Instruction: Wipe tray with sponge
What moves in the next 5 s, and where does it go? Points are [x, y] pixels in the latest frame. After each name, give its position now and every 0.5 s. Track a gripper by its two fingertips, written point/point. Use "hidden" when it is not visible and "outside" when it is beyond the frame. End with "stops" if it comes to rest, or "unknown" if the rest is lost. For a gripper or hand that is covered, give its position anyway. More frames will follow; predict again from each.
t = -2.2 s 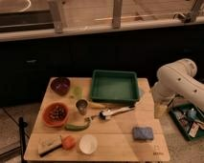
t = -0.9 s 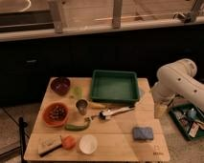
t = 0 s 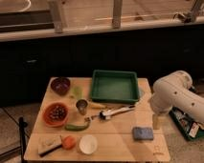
blue sponge: [143, 134] [143, 134] [143, 134] [143, 134] [143, 134] [143, 134] [143, 134] [143, 134] [143, 134] [144, 136] [145, 138]
robot's right gripper: [155, 129]/[149, 105] [154, 136]/[147, 112] [151, 142]/[144, 118] [149, 146]/[141, 122] [148, 148]/[139, 125] [147, 149]/[138, 126] [146, 149]/[137, 128] [145, 149]/[137, 129] [144, 148]/[137, 131] [143, 148]/[136, 132] [141, 143]/[139, 137]

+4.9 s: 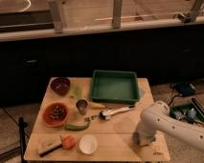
blue sponge: [144, 138] [147, 136] [148, 130] [148, 123] [145, 116] [142, 109] [140, 103] [140, 96] [138, 91] [136, 88] [131, 84]
robot's right gripper: [142, 144]/[138, 136] [142, 138]/[141, 134] [143, 131]/[142, 129] [142, 125]/[141, 123] [140, 118]/[139, 116] [137, 111]/[136, 109] [135, 105]/[134, 103] [134, 99]/[133, 97] [132, 95]/[132, 93] [129, 90]/[129, 89] [126, 87]/[125, 86]

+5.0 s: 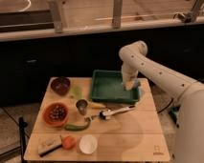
blue sponge: [131, 84] [127, 84] [124, 86] [123, 87] [123, 88] [123, 88] [122, 88] stops
robot's right gripper: [126, 87]/[125, 86] [122, 87]/[121, 86] [120, 88]/[119, 87] [119, 89]/[118, 88] [119, 90]/[118, 89] [119, 91]/[118, 89] stops

